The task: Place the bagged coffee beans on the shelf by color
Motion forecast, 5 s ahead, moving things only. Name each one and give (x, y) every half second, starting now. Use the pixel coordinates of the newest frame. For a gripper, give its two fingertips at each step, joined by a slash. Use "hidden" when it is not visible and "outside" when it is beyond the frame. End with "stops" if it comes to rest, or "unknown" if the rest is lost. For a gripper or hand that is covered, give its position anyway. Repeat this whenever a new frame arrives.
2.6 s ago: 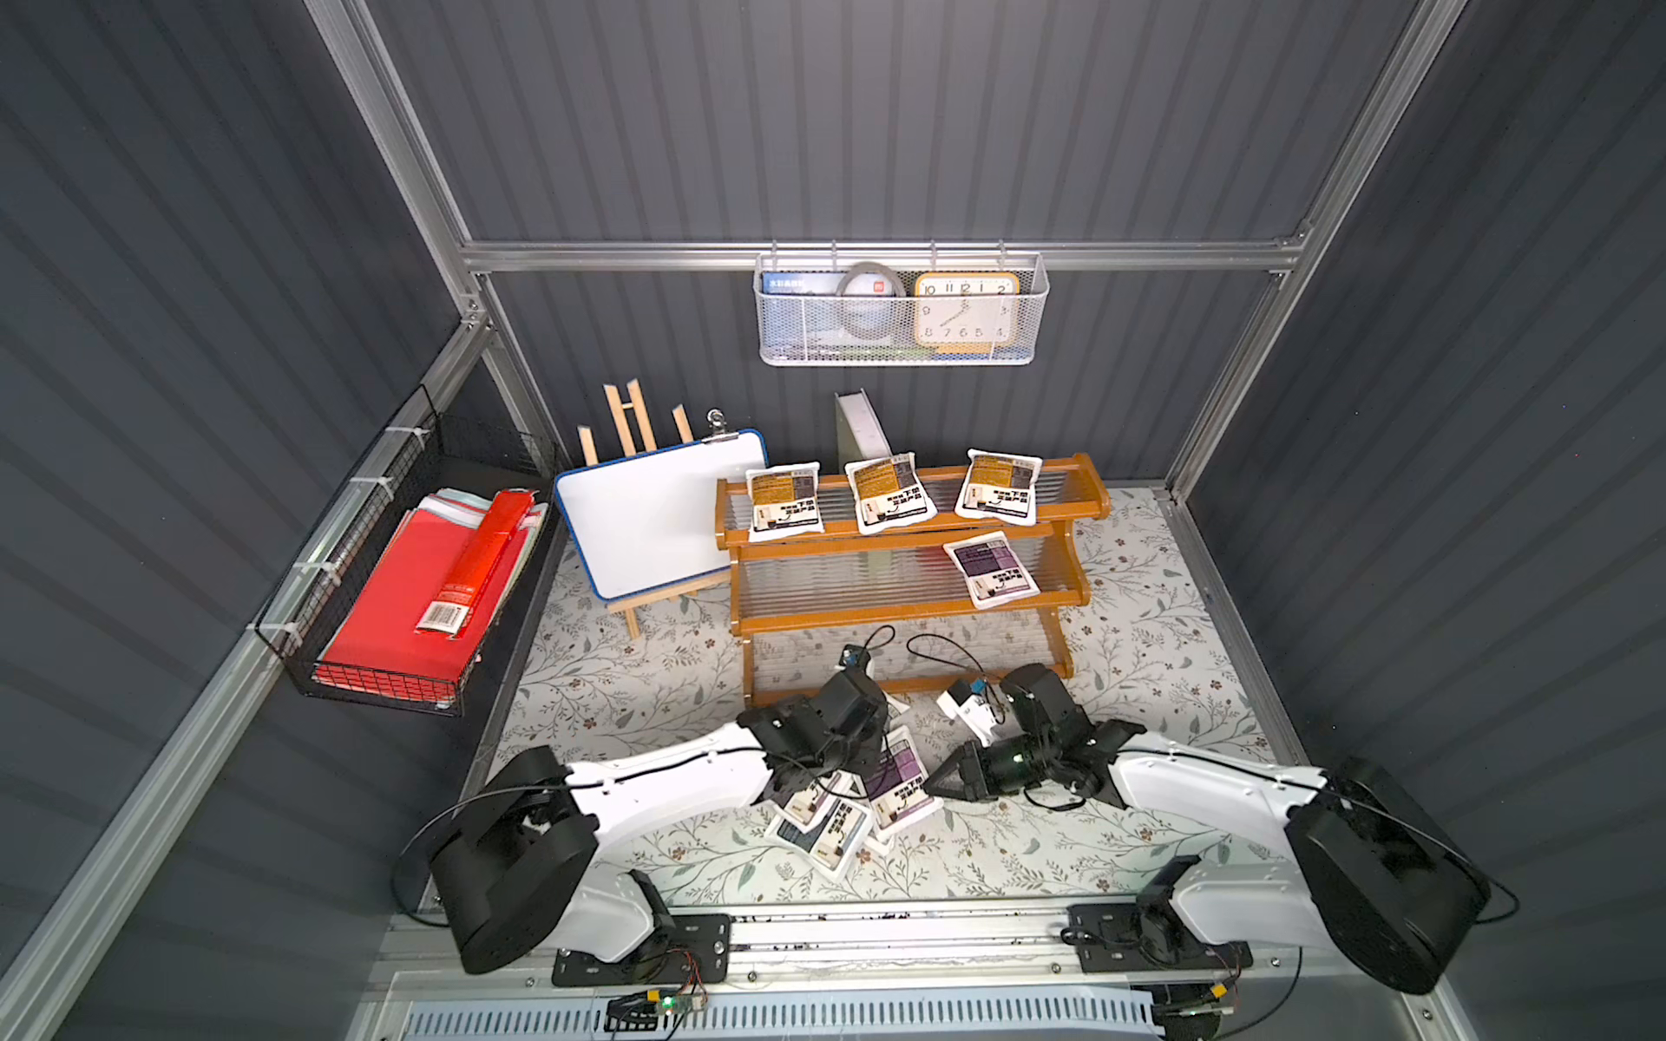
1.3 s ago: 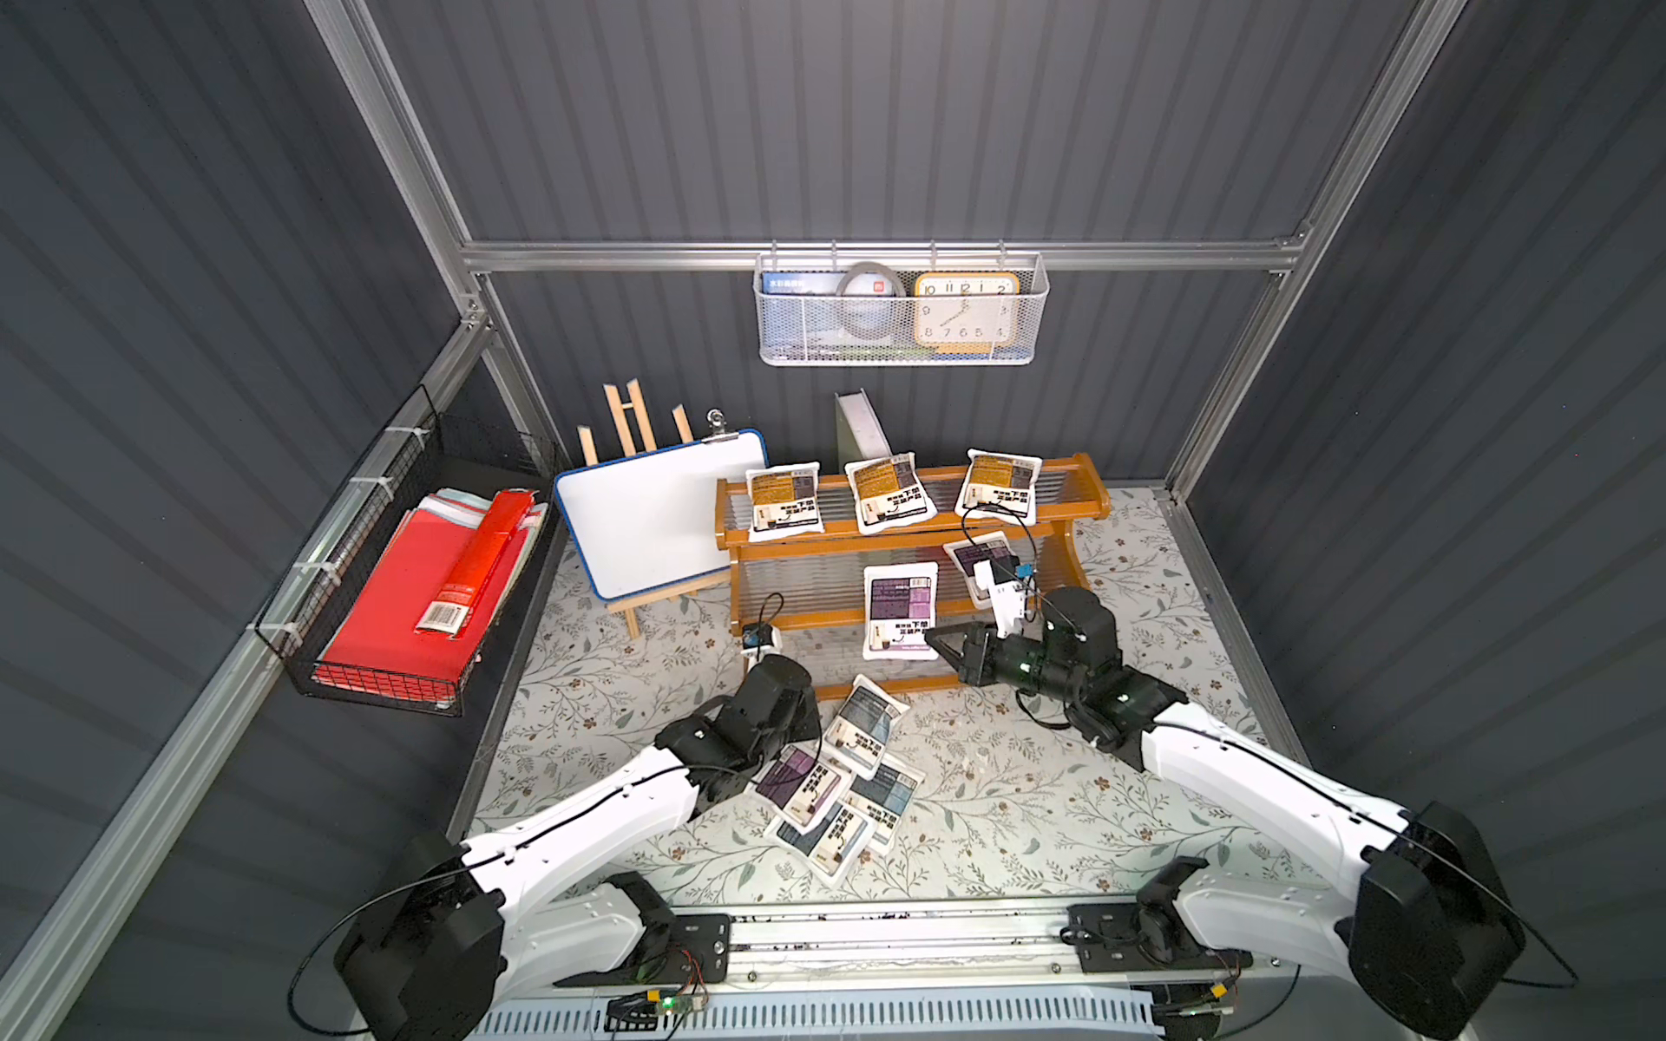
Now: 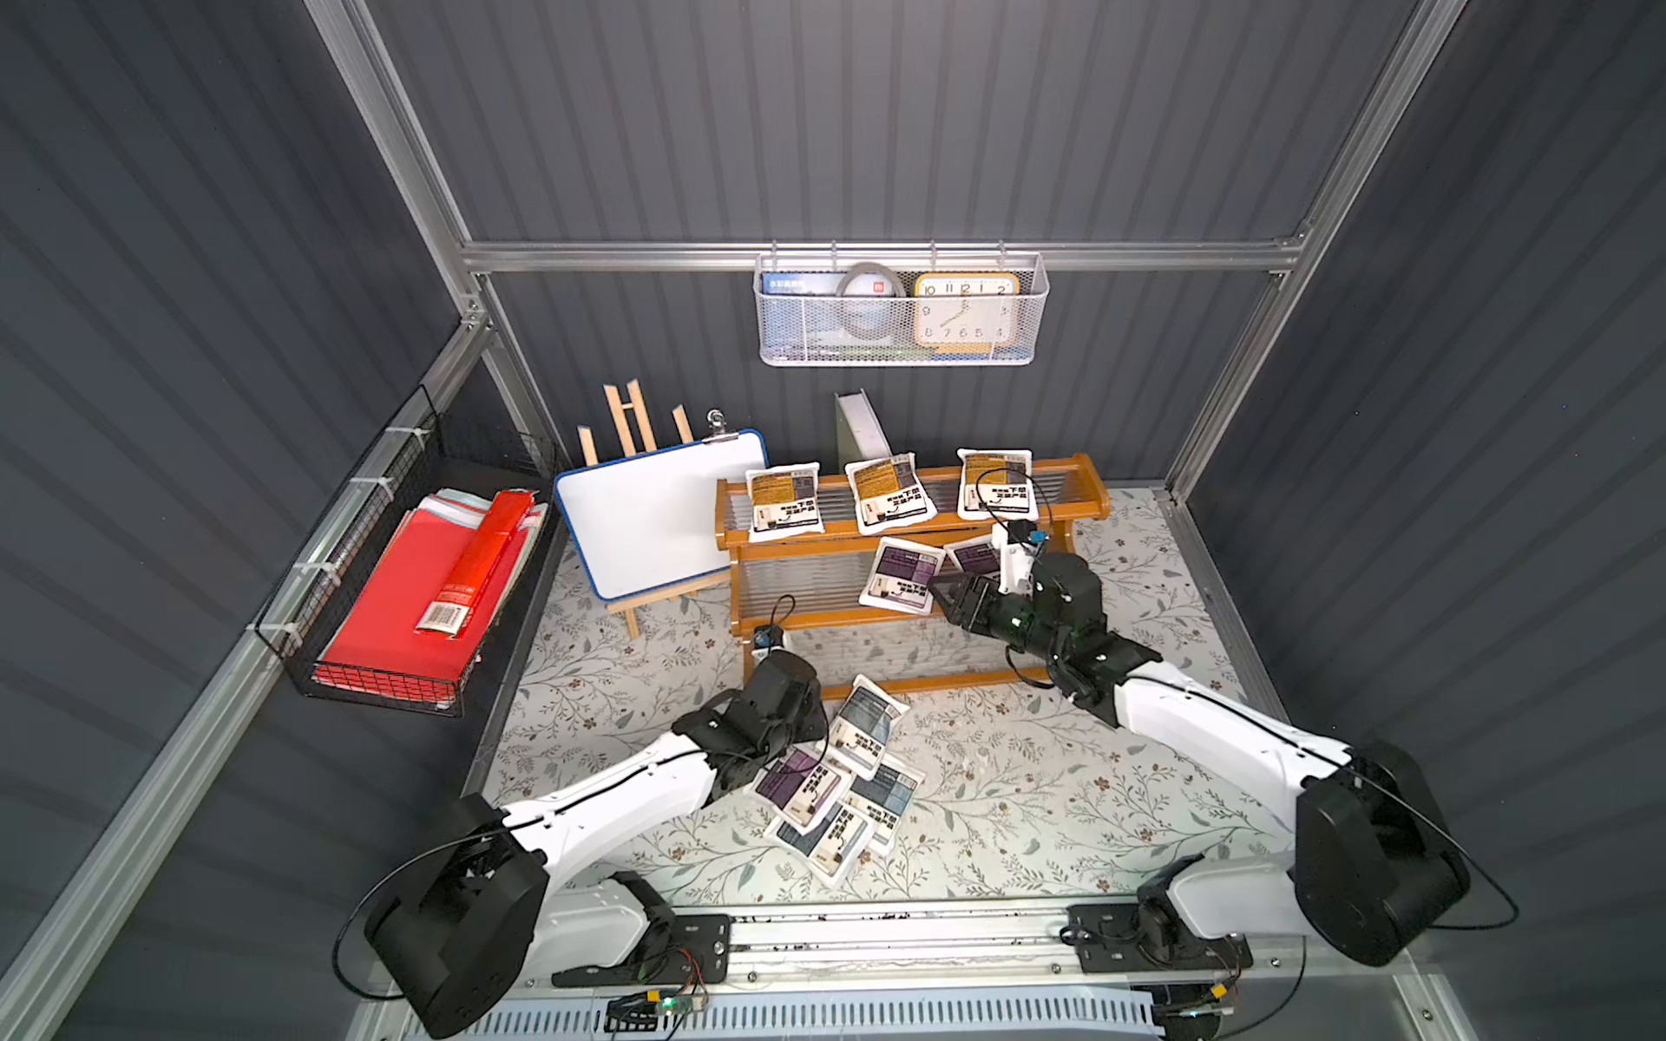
purple coffee bag: (802, 786) (802, 786) (802, 786) (802, 786) (799, 789) (801, 790) (820, 774) (824, 689) (831, 613) (820, 594) (815, 597)
robot's left gripper: (796, 701)/(819, 698) (797, 701)/(821, 698) (780, 745)/(782, 744) (780, 763)/(781, 762) (782, 761)/(784, 760) (783, 758)/(785, 758) (734, 709)/(768, 694) (702, 711)/(732, 686) stops
robot's right gripper: (929, 581)/(951, 588) (940, 611)/(962, 611) (876, 780)/(895, 771) (847, 782)/(864, 773) (836, 785)/(849, 777) (837, 794)/(838, 793) (852, 789)/(853, 788) (842, 717)/(843, 716) (845, 633)/(847, 632) (840, 615)/(841, 614) (836, 607)/(837, 606)

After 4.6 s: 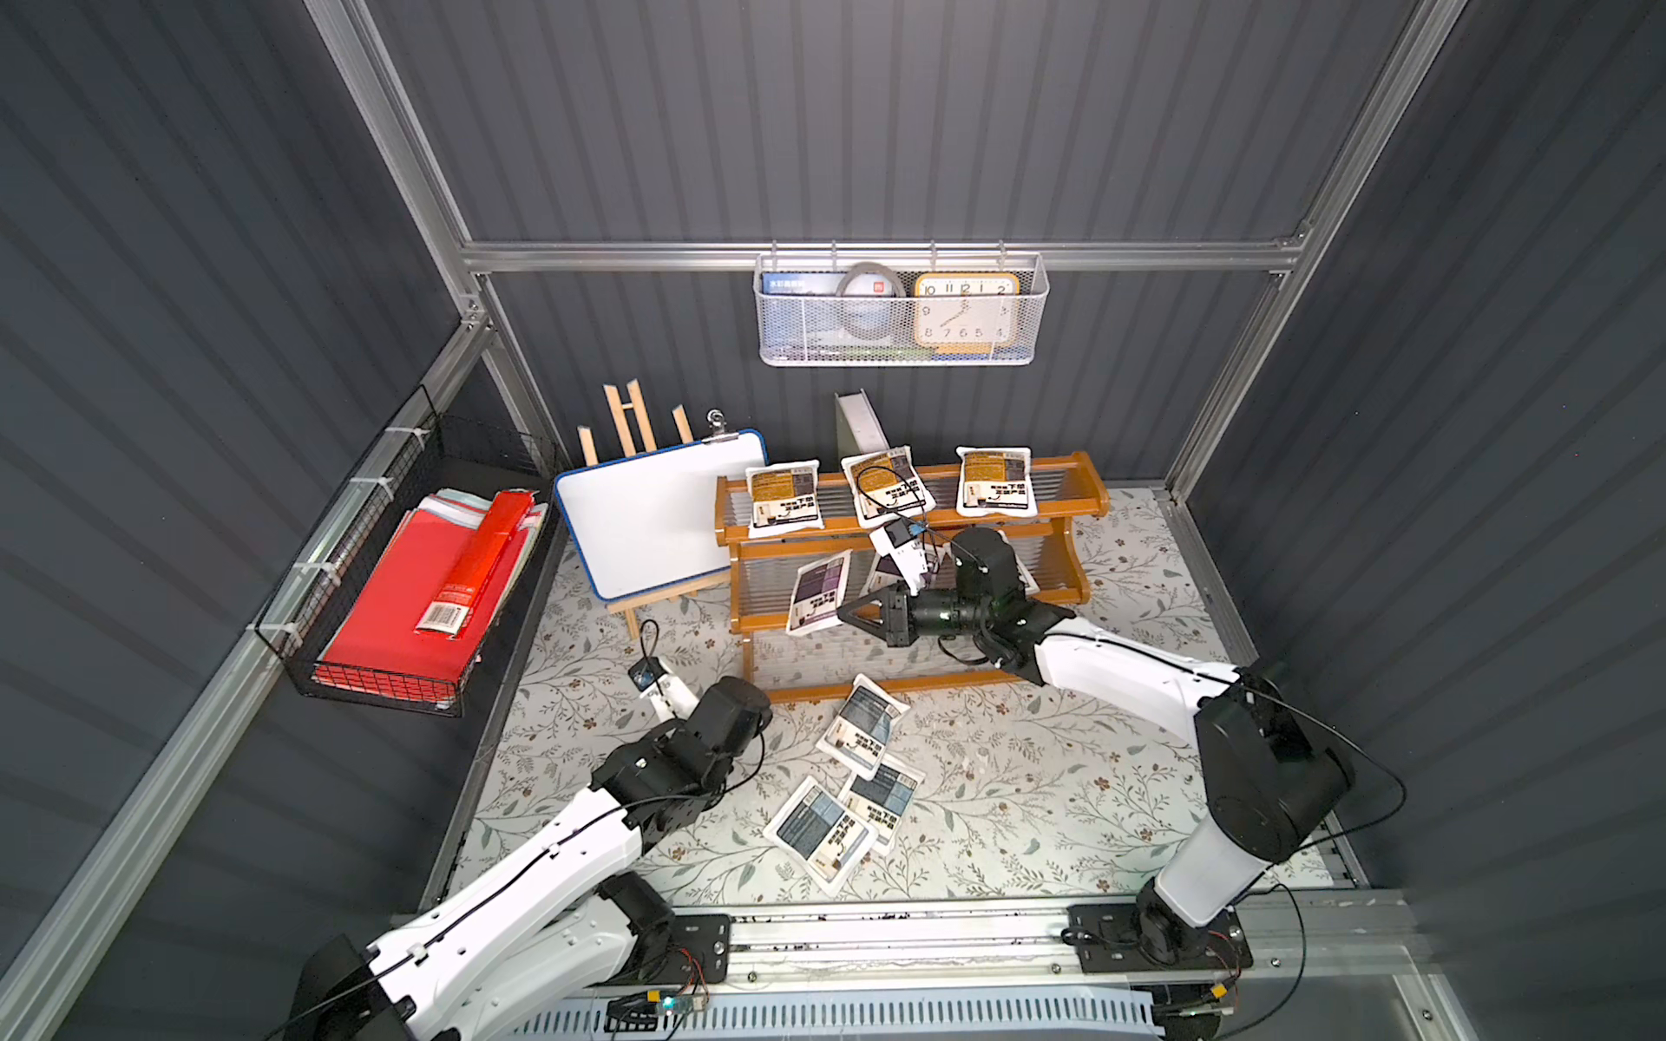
robot's left gripper: (698, 719)/(729, 694) (701, 717)/(731, 693) (705, 717)/(736, 693) (706, 715)/(737, 691) (705, 715)/(736, 691) (705, 715)/(736, 691) (706, 716)/(739, 694) (756, 723)/(791, 716) (792, 725)/(838, 727) (810, 726)/(852, 732) (838, 732)/(846, 733)
robot's right gripper: (838, 614)/(839, 613) (836, 609)/(840, 608) (848, 618)/(869, 616) (842, 661)/(844, 660) (821, 649)/(822, 649) (814, 631)/(816, 630) (837, 670)/(839, 670) (900, 736)/(905, 734) (896, 767)/(912, 761) (873, 757)/(889, 751) (877, 754)/(889, 750)

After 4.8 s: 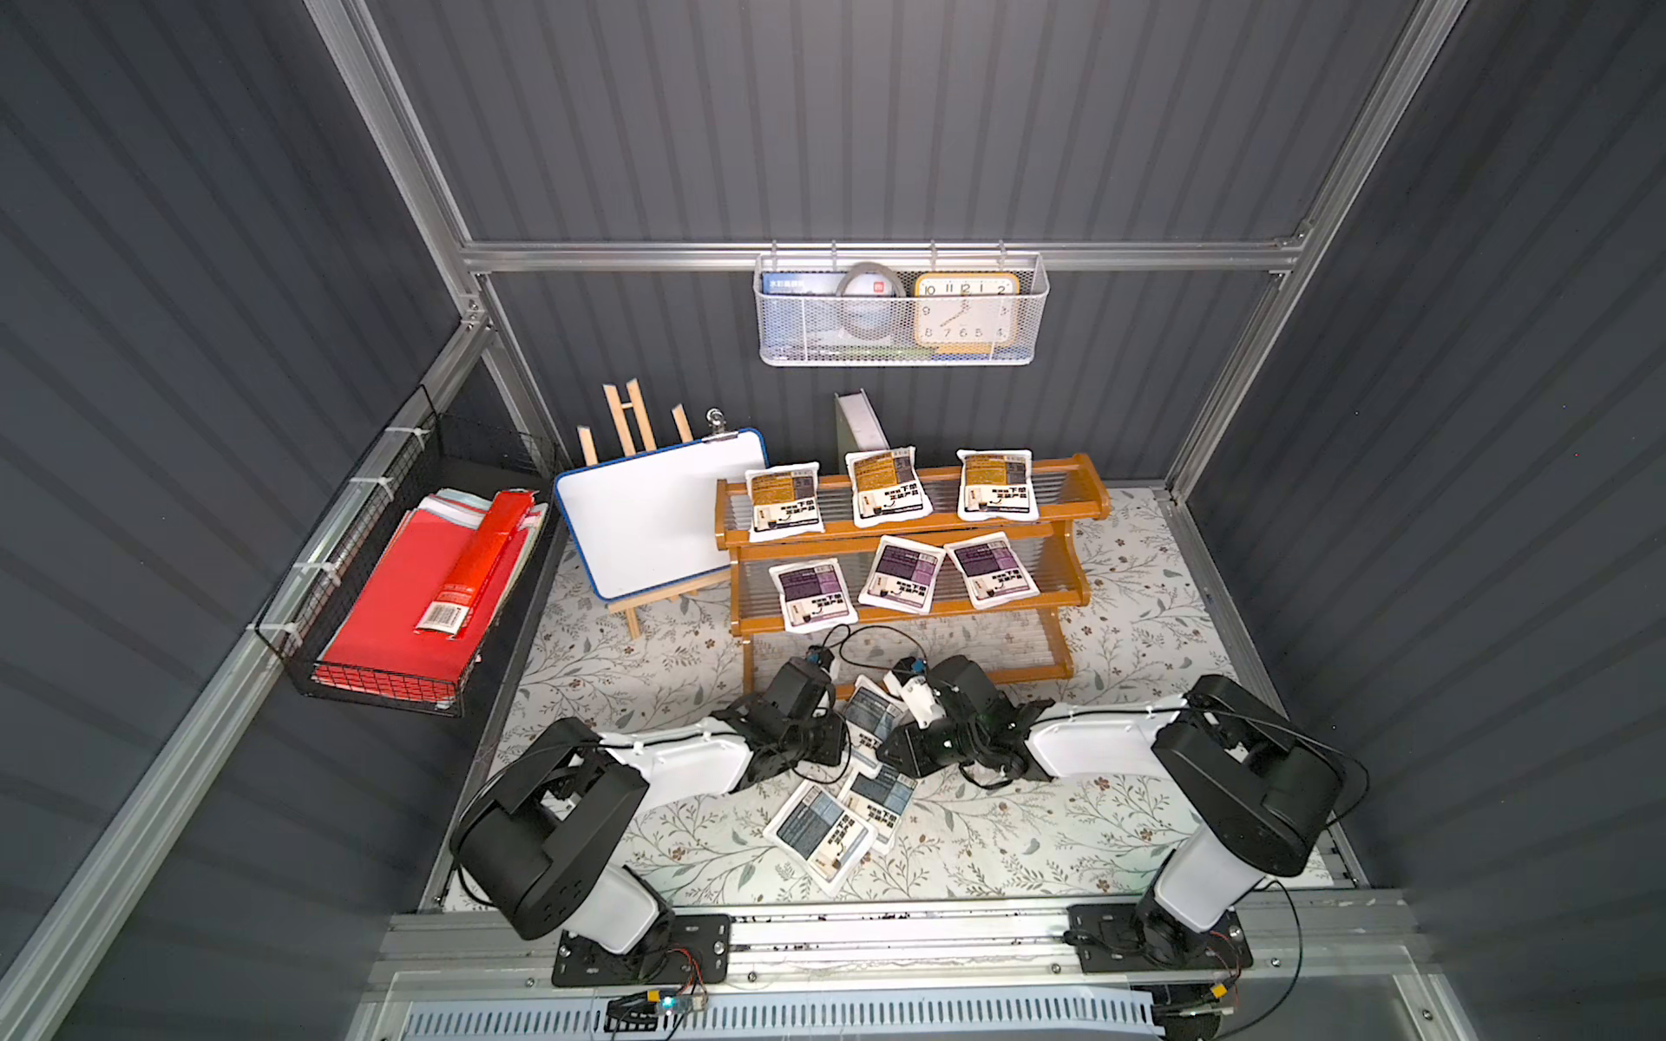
blue-grey coffee bag: (867, 723) (868, 717) (872, 718) (872, 726) (863, 715) (861, 678) (860, 669) (859, 669) (859, 669) (863, 667) (887, 666)
robot's left gripper: (834, 731)/(847, 734) (843, 736)/(846, 737) (838, 714)/(876, 722) (847, 721)/(880, 728) (863, 714)/(866, 714) (860, 666)/(862, 666) (860, 658)/(863, 658) (858, 656)/(861, 655) (858, 655)/(860, 654) (858, 654)/(861, 654) (815, 663)/(844, 653)
robot's right gripper: (876, 756)/(888, 751) (888, 746)/(890, 746) (890, 748)/(890, 748) (901, 752)/(901, 751) (893, 734)/(903, 727) (895, 710)/(907, 709) (890, 700)/(900, 700) (897, 700)/(907, 700) (893, 704)/(903, 706) (889, 690)/(893, 692) (910, 686)/(911, 686)

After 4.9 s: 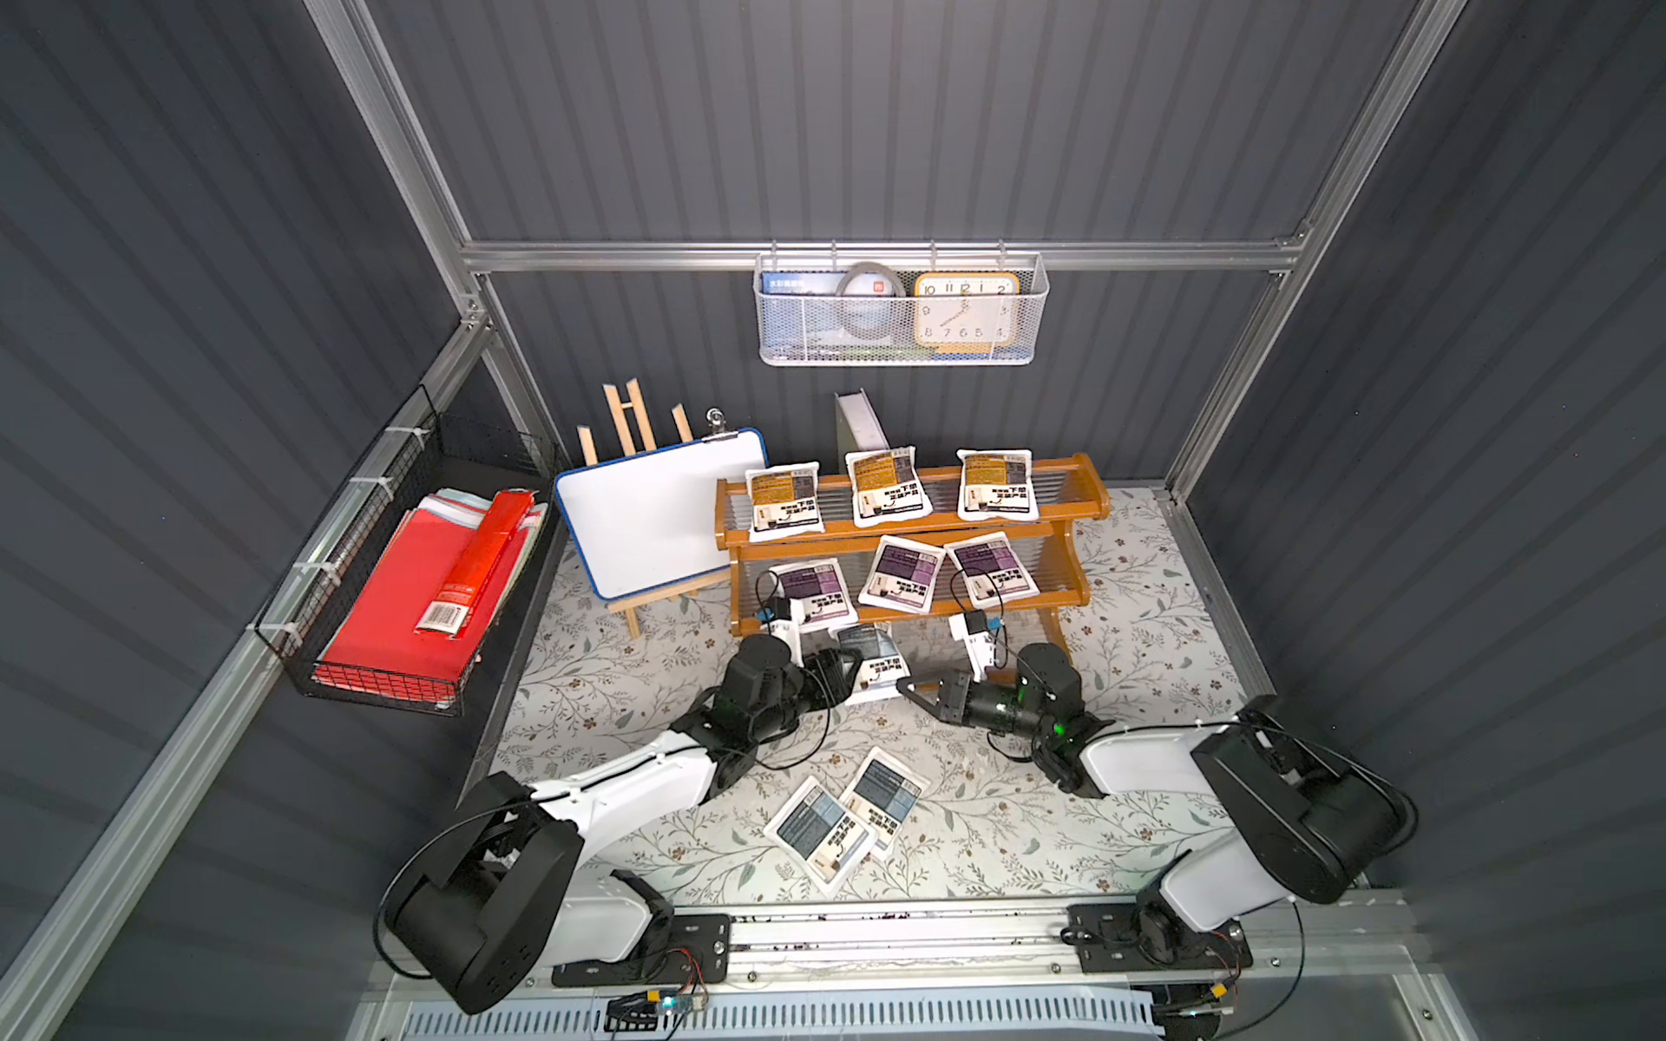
blue-grey coffee bag: (869, 664) (934, 671) (963, 651) stops
blue-grey coffee bag: (820, 833) (820, 833) (820, 833) (820, 833) (820, 833) (818, 833) (804, 828) (778, 807) stops
robot's left gripper: (835, 661)/(860, 654) (782, 667)/(814, 653) (781, 668)/(813, 653) (783, 672)/(816, 657) (811, 697)/(841, 696) (865, 771)/(878, 775) stops
robot's right gripper: (899, 685)/(899, 686) (957, 696)/(959, 696) (988, 675)/(990, 676) (1010, 642)/(1034, 651) (947, 741)/(968, 741) (933, 817)/(951, 815) (891, 811)/(906, 808) (881, 785)/(896, 780) (885, 771)/(903, 768) (894, 764)/(910, 767) (907, 772)/(908, 773)

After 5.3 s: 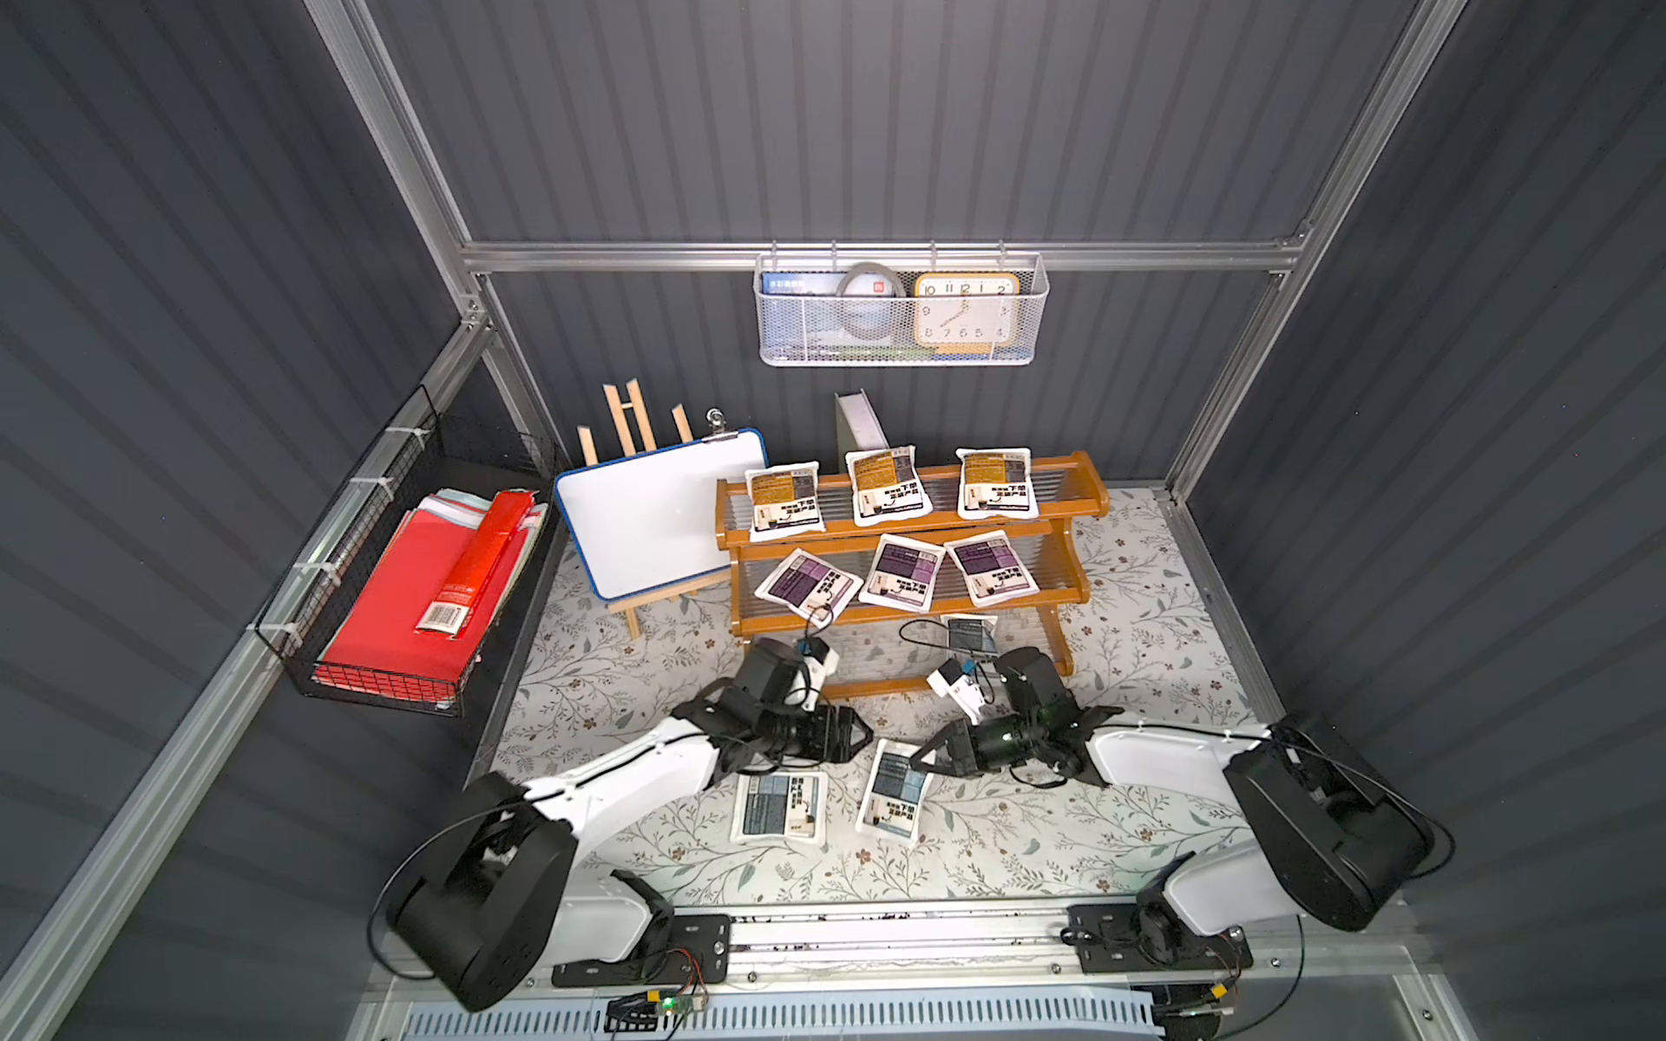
blue-grey coffee bag: (895, 789) (890, 765) (882, 740) (873, 714) (874, 689) (880, 669) (880, 668) (878, 655) (884, 640) stops
robot's left gripper: (832, 733)/(873, 737) (846, 735)/(878, 737) (858, 733)/(879, 735) (865, 725)/(867, 725) (871, 694)/(873, 693) (877, 673)/(879, 672) (876, 672)/(878, 671) (807, 636)/(837, 624) (771, 652)/(805, 636) (763, 664)/(801, 647) (730, 697)/(770, 674)
robot's right gripper: (912, 763)/(914, 764) (910, 738)/(910, 738) (891, 703)/(891, 703) (890, 698)/(897, 698) (910, 696)/(922, 702) (911, 687)/(924, 696) (902, 692)/(903, 693) (901, 685)/(902, 686) (898, 655)/(900, 657) (915, 641)/(933, 658) (843, 726)/(869, 715)

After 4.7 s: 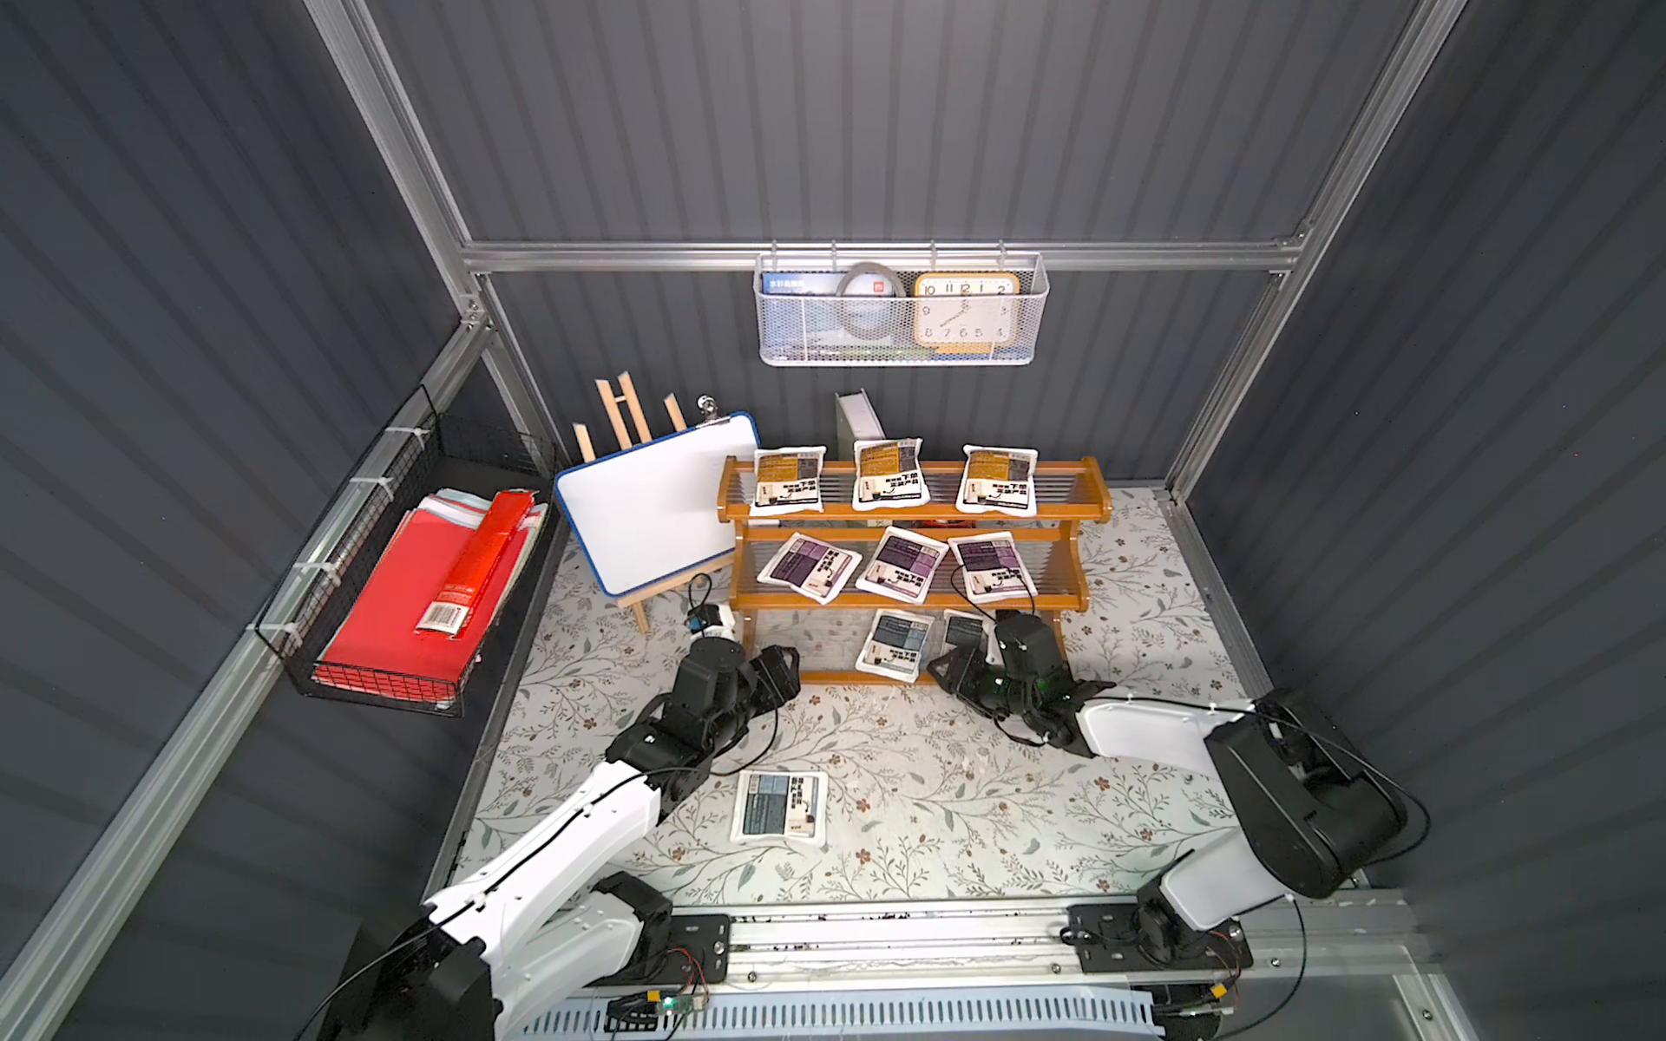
blue-grey coffee bag: (778, 807) (778, 807) (778, 807) (793, 785) (827, 740) (835, 737) (831, 739) (827, 735) (820, 709) (813, 676) (816, 673)
robot's left gripper: (757, 670)/(796, 653) (718, 707)/(758, 681) (693, 723)/(733, 689) (699, 720)/(740, 686) (754, 718)/(798, 699) (787, 744)/(827, 732) (785, 746)/(826, 733) (808, 741)/(832, 734) (810, 733)/(813, 732) (808, 686)/(810, 685) (815, 686)/(817, 685)
robot's right gripper: (927, 666)/(949, 681) (818, 762)/(841, 741) (796, 817)/(813, 786) (804, 782)/(823, 760) (853, 762)/(877, 751) (865, 773)/(880, 765) (842, 739)/(855, 733) (833, 748)/(845, 743) (850, 751)/(872, 741) (863, 696)/(883, 694) (848, 683)/(859, 683)

